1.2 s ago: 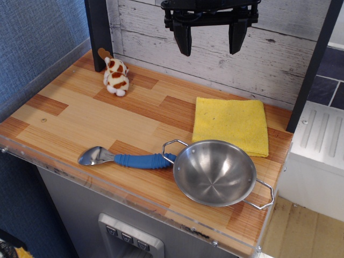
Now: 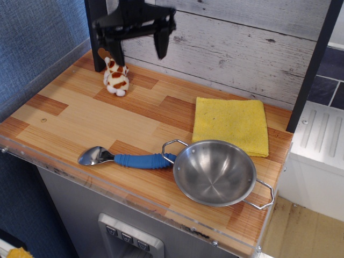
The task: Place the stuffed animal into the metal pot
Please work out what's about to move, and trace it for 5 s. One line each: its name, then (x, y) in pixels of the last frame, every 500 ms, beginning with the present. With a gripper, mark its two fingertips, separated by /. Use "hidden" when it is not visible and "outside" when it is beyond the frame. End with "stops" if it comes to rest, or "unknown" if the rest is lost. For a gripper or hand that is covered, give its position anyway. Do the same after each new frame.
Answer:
white and brown spotted stuffed animal: (116, 75) (116, 75) (115, 74) (113, 73) (111, 72) (113, 66) (114, 61) (145, 84) (177, 112) (209, 149) (216, 163)
black robot gripper: (121, 66)/(162, 59) (107, 74)/(145, 68) (98, 83)/(133, 78) (96, 94)/(130, 87) (97, 93)/(128, 87) (101, 88)/(129, 81) (105, 82)/(131, 76) (132, 105)/(161, 102) (161, 132)/(193, 133) (192, 167)/(225, 173) (200, 181)/(232, 189)

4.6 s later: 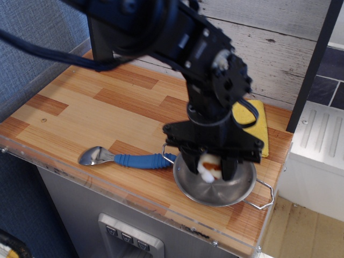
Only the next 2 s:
white and brown spotted stuffed animal: (212, 155) (218, 164) (217, 171) stops
black robot gripper: (195, 174)/(227, 180) (201, 183)/(233, 191) (194, 183)/(239, 193) (190, 158)/(240, 167) (182, 129)/(236, 137)

